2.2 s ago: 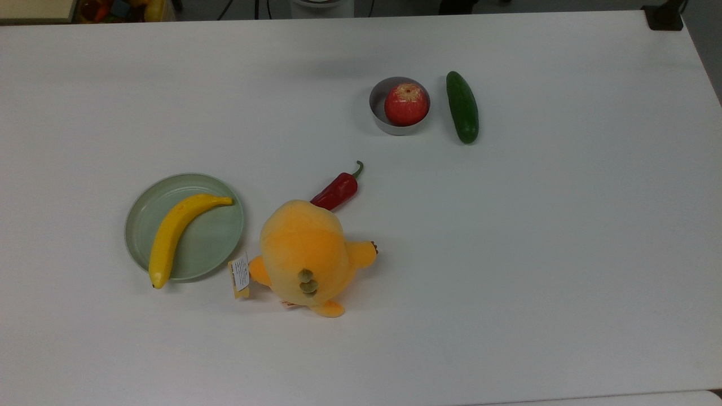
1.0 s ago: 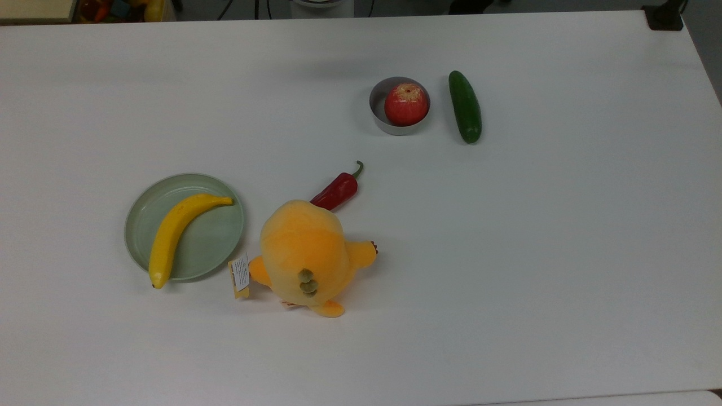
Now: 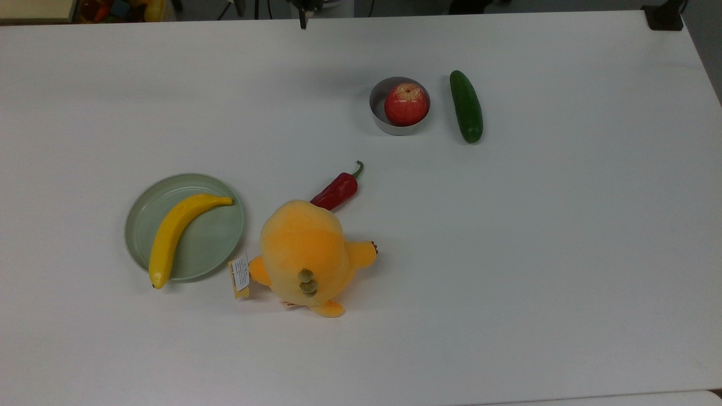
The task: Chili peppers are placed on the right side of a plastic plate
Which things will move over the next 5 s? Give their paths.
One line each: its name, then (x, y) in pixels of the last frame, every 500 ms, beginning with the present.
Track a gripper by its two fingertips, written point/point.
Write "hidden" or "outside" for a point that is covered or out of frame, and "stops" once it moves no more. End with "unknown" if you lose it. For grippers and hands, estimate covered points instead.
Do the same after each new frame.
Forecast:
red chili pepper: (329, 196) (329, 196) (329, 196) (329, 196) (329, 196) (329, 196) (329, 196) (326, 193) (312, 167) (278, 143) (230, 138)
gripper: (245, 15)/(302, 26) (277, 52)/(330, 71) (309, 93)/(358, 116) (321, 145)/(361, 172) (324, 170)/(362, 198) (323, 180)/(359, 208) (325, 191)/(347, 208) (326, 189)/(342, 202) (312, 156)/(330, 169) (277, 129)/(300, 139) (224, 125)/(251, 131)

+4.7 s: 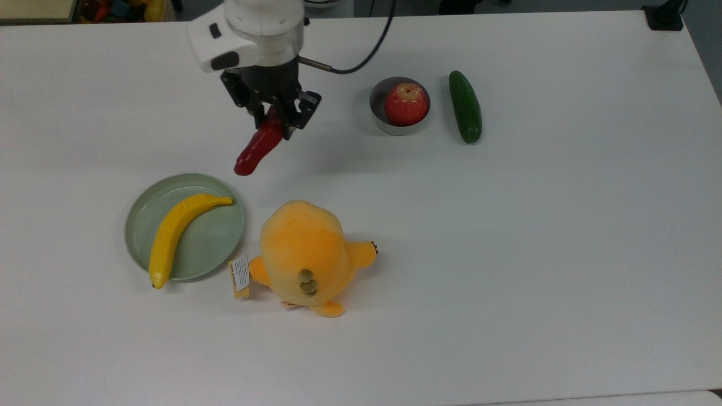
red chili pepper: (264, 139) (207, 138) (144, 153) (102, 184) (93, 215) (85, 228) stops
gripper: (259, 126)/(283, 135) (196, 125)/(223, 129) (133, 143)/(161, 142) (93, 175)/(122, 175) (85, 213)/(112, 213) (74, 220)/(107, 221) (60, 215)/(115, 218) (52, 205)/(112, 210) (136, 166)/(195, 172) (235, 83)/(296, 91) (274, 40)/(334, 45)

